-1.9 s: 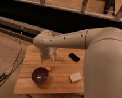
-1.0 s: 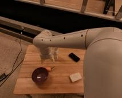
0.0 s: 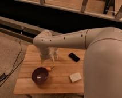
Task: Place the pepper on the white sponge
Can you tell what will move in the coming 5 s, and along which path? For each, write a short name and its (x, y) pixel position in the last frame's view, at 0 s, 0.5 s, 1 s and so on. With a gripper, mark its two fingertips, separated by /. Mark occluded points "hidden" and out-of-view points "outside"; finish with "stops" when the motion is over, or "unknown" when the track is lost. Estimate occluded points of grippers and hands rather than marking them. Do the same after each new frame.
orange pepper: (47, 69) (47, 69) (47, 69) (47, 69) (47, 69) (47, 69) (47, 70) (46, 70) (46, 70) (46, 69) (44, 66)
robot's right gripper: (42, 65)/(54, 63) (42, 65)/(54, 63) (43, 65)/(54, 63) (46, 64)/(58, 62) (51, 66)/(62, 65) (51, 70)/(62, 68) (51, 73)/(61, 71) (50, 74)/(60, 72) (49, 74)/(59, 72) (49, 72)/(59, 70) (50, 68)/(59, 65)

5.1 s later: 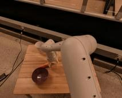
orange pepper: (44, 66) (42, 64) stops
robot's right gripper: (49, 67)/(59, 65) (46, 64)/(55, 62) (45, 62)/(54, 60) (43, 61)/(53, 60) (40, 60)/(50, 60) (35, 60)/(44, 61) (34, 59)/(43, 61) (34, 59)/(43, 61) (34, 59)/(43, 61) (34, 59)/(43, 61) (38, 62)/(48, 63)

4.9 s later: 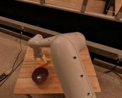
robot's right gripper: (36, 61)/(46, 63) (41, 64)/(52, 62) (43, 64)/(52, 59) (45, 64)/(51, 56) (45, 67)/(49, 57) (46, 66)/(49, 56) (45, 66)/(47, 57) (44, 67)/(45, 57) (43, 67)/(44, 58) (44, 67)/(44, 58) (43, 68)/(43, 59)

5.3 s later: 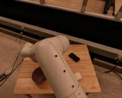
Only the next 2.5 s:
robot's right gripper: (43, 69)/(43, 60) (43, 69)/(43, 61) (43, 69)/(44, 61) (44, 67)/(44, 64) (45, 65)/(45, 65) (45, 62)/(45, 62)

